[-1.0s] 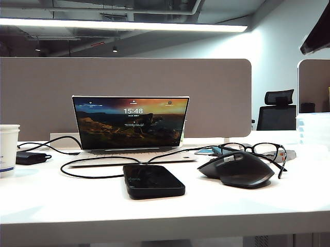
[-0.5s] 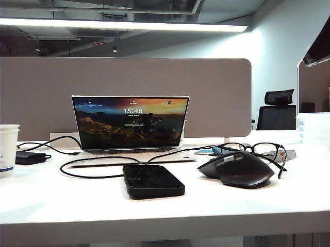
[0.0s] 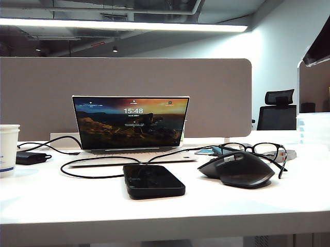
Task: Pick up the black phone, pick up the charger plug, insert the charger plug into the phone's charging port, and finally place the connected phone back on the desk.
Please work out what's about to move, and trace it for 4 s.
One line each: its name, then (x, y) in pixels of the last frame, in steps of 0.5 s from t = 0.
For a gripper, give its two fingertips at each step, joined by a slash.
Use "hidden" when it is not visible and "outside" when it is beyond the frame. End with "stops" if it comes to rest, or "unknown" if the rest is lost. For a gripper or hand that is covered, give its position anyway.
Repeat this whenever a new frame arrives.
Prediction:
robot's right gripper: (308, 57)/(310, 57) (308, 57)/(310, 57) (308, 57)/(309, 57) (308, 57)/(310, 57) (318, 60)/(319, 60) outside outside outside outside

